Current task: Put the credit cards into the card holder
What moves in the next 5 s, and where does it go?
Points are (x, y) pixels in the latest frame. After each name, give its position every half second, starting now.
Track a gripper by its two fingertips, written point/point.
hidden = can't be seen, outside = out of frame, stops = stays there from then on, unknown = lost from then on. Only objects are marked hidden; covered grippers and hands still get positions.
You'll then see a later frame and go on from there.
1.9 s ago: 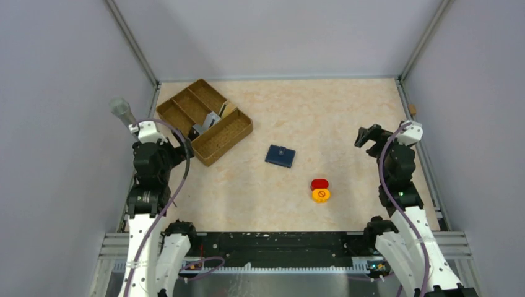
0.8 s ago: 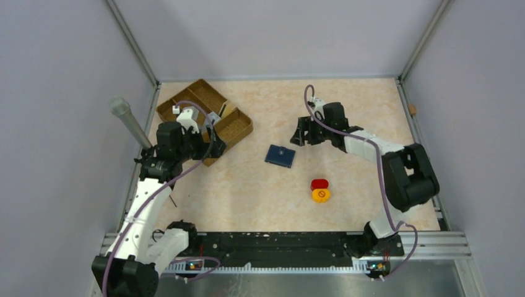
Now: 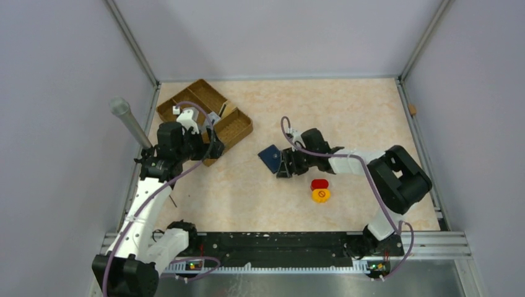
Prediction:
navy blue card holder: (273, 158) (273, 158) (272, 158) (266, 154) (260, 149) (262, 144) (263, 138) (264, 139) (265, 147) (266, 155) (266, 163)
robot's left gripper: (203, 147)/(224, 145) (201, 147)/(223, 146) (201, 147)/(223, 146) (216, 156)/(234, 152) (236, 151)/(247, 149) (248, 148)/(251, 150) (263, 144)/(263, 149) (265, 140)/(265, 140) (261, 136)/(261, 136) (264, 162)/(264, 162) (265, 168)/(265, 168)
robot's right gripper: (277, 176)/(286, 172) (277, 165)/(289, 161) (279, 163)/(286, 161) (277, 163)/(277, 163) (272, 153)/(272, 153) (280, 139)/(280, 139) (282, 141)/(282, 141) (280, 143)/(280, 143) (284, 142)/(295, 130) (272, 158)/(275, 148) (272, 166)/(274, 159)

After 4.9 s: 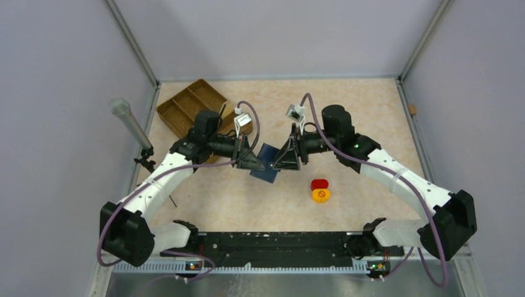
navy blue card holder: (266, 163) (266, 165) (266, 167) (264, 159) (258, 150) (257, 149) (270, 179) (271, 188) (277, 181) (305, 180) (307, 180)
robot's left gripper: (265, 168)/(265, 168) (265, 169)/(265, 169) (264, 170)/(264, 170) (262, 165)/(262, 165) (256, 154)/(256, 154) (255, 154)/(255, 154) (249, 186)/(260, 181) (252, 182)/(263, 178) (243, 181)/(256, 176) (252, 180)/(261, 175) (257, 174)/(266, 170)
robot's right gripper: (272, 166)/(274, 158) (273, 171)/(273, 164) (271, 169)/(271, 169) (267, 178)/(267, 176) (260, 156)/(274, 149) (270, 153)/(271, 153) (276, 175)/(276, 175) (275, 181)/(275, 181) (284, 174)/(284, 174) (306, 177)/(310, 178) (296, 172)/(315, 171)

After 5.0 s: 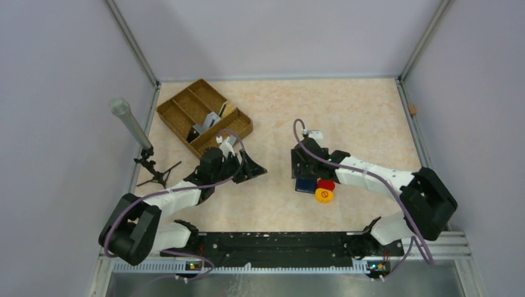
navy blue card holder: (307, 180) (307, 180) (305, 180) (276, 170) (273, 162) (270, 154) (270, 153) (271, 153) (271, 154) (269, 159) (265, 170)
robot's left gripper: (257, 174)/(266, 170) (257, 173)/(266, 169) (254, 172)/(264, 169) (253, 168)/(263, 167) (248, 158)/(255, 162) (248, 159)/(252, 161) (251, 157)/(253, 159) (253, 157)/(254, 157) (258, 156)/(259, 157) (257, 160)/(257, 160) (251, 175)/(251, 175)
robot's right gripper: (295, 172)/(315, 171) (296, 178)/(313, 175) (301, 174)/(301, 174) (284, 162)/(284, 162) (284, 152)/(284, 152) (289, 150)/(289, 150) (289, 152)/(289, 152) (289, 153)/(289, 153) (288, 153)/(288, 153) (288, 151)/(288, 151) (286, 168)/(300, 166)

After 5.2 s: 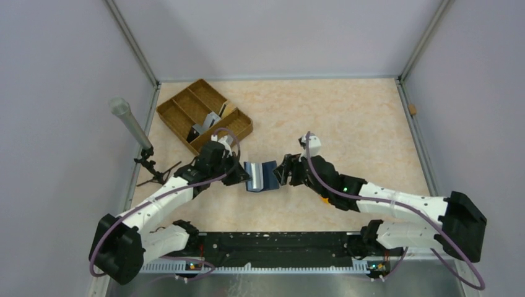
robot's right gripper: (274, 169)/(288, 166) (257, 184)/(270, 179) (263, 186)/(270, 184) (278, 184)/(288, 183) (278, 175)/(289, 173) (253, 181)/(259, 179) (260, 184)/(263, 183) (263, 184)/(266, 184) stops

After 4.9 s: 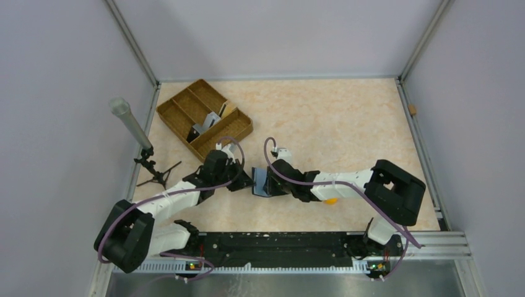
robot's right gripper: (264, 188)/(267, 187) (259, 185)/(268, 183) (257, 185)/(266, 183) (263, 187)/(270, 186) (269, 187)/(279, 185) (255, 184)/(268, 181) (256, 186)/(266, 183) (257, 185)/(267, 183) stops

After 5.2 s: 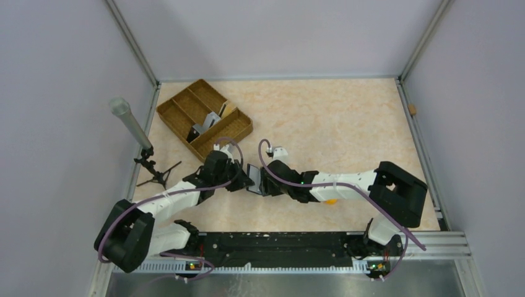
robot's left gripper: (252, 184)/(254, 183) (253, 184)/(253, 184) (253, 184)/(253, 184) (253, 184)/(253, 184) (253, 185)/(253, 185) (252, 186)/(252, 186) (252, 186)/(252, 186) (252, 186)/(252, 186) (245, 186)/(249, 185) (239, 179)/(251, 176) (261, 167)/(270, 164)
robot's right gripper: (260, 187)/(270, 185) (260, 183)/(270, 181) (266, 183)/(270, 182) (268, 181)/(268, 181) (264, 183)/(264, 183) (259, 186)/(259, 186) (258, 186)/(259, 186) (261, 186)/(261, 186) (277, 186)/(277, 186) stops

